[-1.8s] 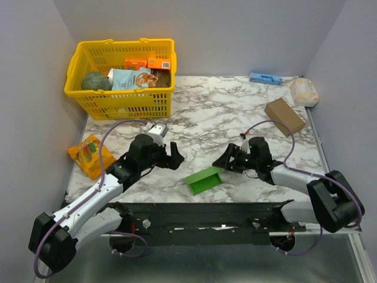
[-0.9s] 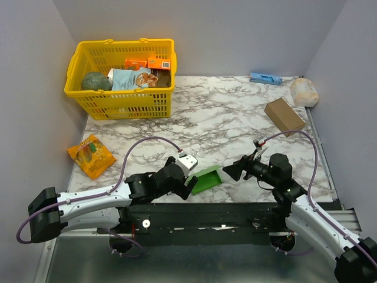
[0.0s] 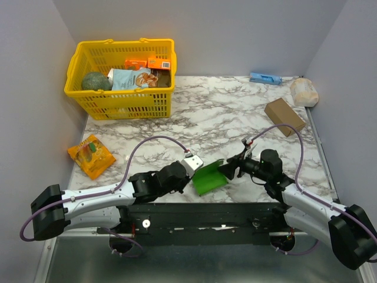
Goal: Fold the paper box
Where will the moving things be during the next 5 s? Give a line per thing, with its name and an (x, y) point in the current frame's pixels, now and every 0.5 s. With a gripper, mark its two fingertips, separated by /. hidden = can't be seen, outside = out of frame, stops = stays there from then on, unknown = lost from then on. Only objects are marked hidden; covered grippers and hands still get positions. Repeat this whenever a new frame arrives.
green paper box: (210, 178) (215, 179) (212, 179) (207, 174) (201, 169) (199, 169) (199, 163) (199, 157) stops
robot's left gripper: (189, 177)/(189, 177) (194, 179)/(194, 179) (193, 179)/(193, 179) (190, 172)/(190, 172) (171, 151)/(186, 159) (176, 151)/(187, 157) (186, 156)/(186, 156) (184, 150)/(184, 150) (184, 152)/(184, 152) (184, 155)/(184, 155) (184, 149)/(184, 149)
robot's right gripper: (217, 168)/(226, 161) (218, 166)/(225, 158) (222, 165)/(223, 163) (219, 164)/(219, 164) (216, 159)/(216, 159) (215, 162)/(215, 162) (214, 162)/(214, 162) (212, 148)/(212, 148) (210, 148)/(210, 148) (209, 152)/(209, 152) (208, 147)/(208, 147)

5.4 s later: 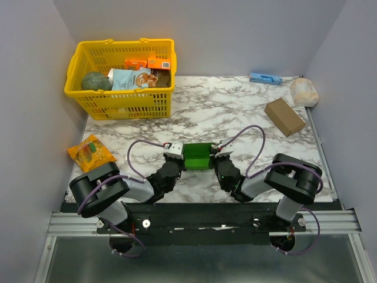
green paper box: (198, 156) (197, 160) (197, 162) (202, 163) (203, 163) (203, 164) (203, 163) (202, 162) (200, 162) (199, 162) (202, 163)
robot's left gripper: (184, 150)/(184, 150) (185, 154)/(185, 154) (186, 165)/(186, 165) (188, 166)/(188, 166) (189, 166)/(189, 166) (190, 166)/(190, 166) (185, 171)/(192, 173) (181, 173)/(196, 181) (177, 154)/(189, 156) (189, 154)/(196, 155) (196, 153)/(198, 154)
robot's right gripper: (209, 148)/(209, 148) (208, 151)/(208, 151) (202, 167)/(211, 165) (204, 183)/(214, 179) (206, 169)/(216, 166) (197, 167)/(207, 165) (196, 166)/(205, 165) (196, 166)/(205, 166) (195, 167)/(204, 166) (195, 167)/(205, 166) (195, 171)/(208, 164)

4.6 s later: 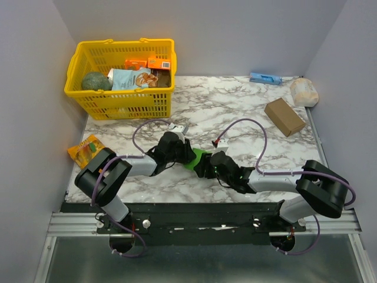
green paper box: (199, 162) (203, 164) (205, 164) (204, 161) (207, 160) (208, 161) (207, 163) (204, 164) (201, 166) stops
robot's left gripper: (192, 155)/(196, 155) (196, 153)/(198, 154) (198, 152)/(199, 153) (197, 148)/(197, 149) (196, 149)/(197, 149) (197, 150)/(197, 150) (196, 150)/(197, 150) (193, 150)/(194, 150) stops
robot's right gripper: (195, 167)/(205, 166) (196, 169)/(209, 160) (200, 170)/(211, 159) (199, 165)/(206, 158) (200, 162)/(215, 151) (201, 161)/(213, 148) (200, 162)/(211, 148) (194, 163)/(208, 152) (191, 164)/(206, 155) (190, 165)/(207, 157) (189, 166)/(206, 159)

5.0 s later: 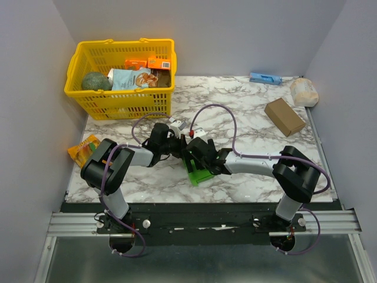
green paper box: (199, 167) (198, 170) (198, 172) (198, 173) (197, 173) (198, 173) (200, 178) (205, 189) (208, 194) (208, 192) (211, 191)
robot's left gripper: (193, 151)/(193, 151) (193, 152)/(193, 152) (193, 155)/(193, 155) (193, 155)/(193, 155) (193, 156)/(193, 156) (192, 156)/(192, 156) (186, 152)/(192, 154) (172, 138)/(183, 139) (163, 136)/(175, 137) (173, 151)/(181, 160) (188, 170)/(187, 190)
robot's right gripper: (189, 166)/(206, 160) (189, 168)/(206, 162) (190, 172)/(207, 166) (190, 173)/(207, 168) (190, 174)/(206, 169) (189, 174)/(206, 169) (189, 175)/(205, 169) (192, 190)/(206, 182) (203, 191)/(212, 186) (202, 186)/(202, 182) (208, 188)/(204, 187)

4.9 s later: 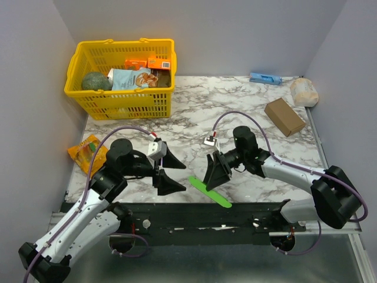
green paper box: (210, 191) (214, 192) (215, 193) (217, 193) (213, 201) (210, 203) (209, 201) (209, 199) (209, 185) (204, 193) (204, 193)
robot's left gripper: (186, 167)/(186, 187) (196, 177)/(193, 200) (204, 181)/(201, 202) (207, 188)/(206, 197) (205, 195)/(204, 200) (203, 196)/(202, 201) (202, 195)/(201, 199) (201, 194)/(201, 198) (194, 175)/(200, 190) (180, 165)/(192, 175) (185, 163)/(195, 172)
robot's right gripper: (207, 188)/(203, 187) (211, 189)/(206, 190) (212, 190)/(207, 190) (214, 190)/(208, 192) (213, 166)/(211, 161) (217, 183)/(220, 173) (212, 196)/(215, 186) (211, 191)/(211, 190) (211, 180)/(211, 180) (207, 185)/(207, 185) (206, 186)/(206, 186)

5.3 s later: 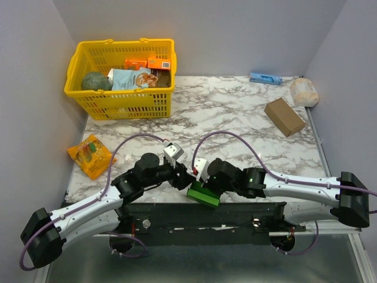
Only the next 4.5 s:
robot's left gripper: (188, 169)/(196, 178) (191, 176)/(196, 182) (192, 179)/(195, 183) (194, 182)/(194, 182) (194, 182)/(194, 182) (195, 182)/(195, 182) (194, 183)/(194, 183) (193, 183)/(193, 183) (191, 182)/(191, 182) (190, 182)/(190, 182)
robot's right gripper: (206, 186)/(206, 186) (207, 186)/(207, 186) (207, 186)/(207, 186) (208, 186)/(208, 186) (205, 195)/(210, 183) (204, 204)/(210, 184) (205, 204)/(210, 184) (204, 206)/(209, 185) (205, 199)/(209, 186) (206, 197)/(210, 187)

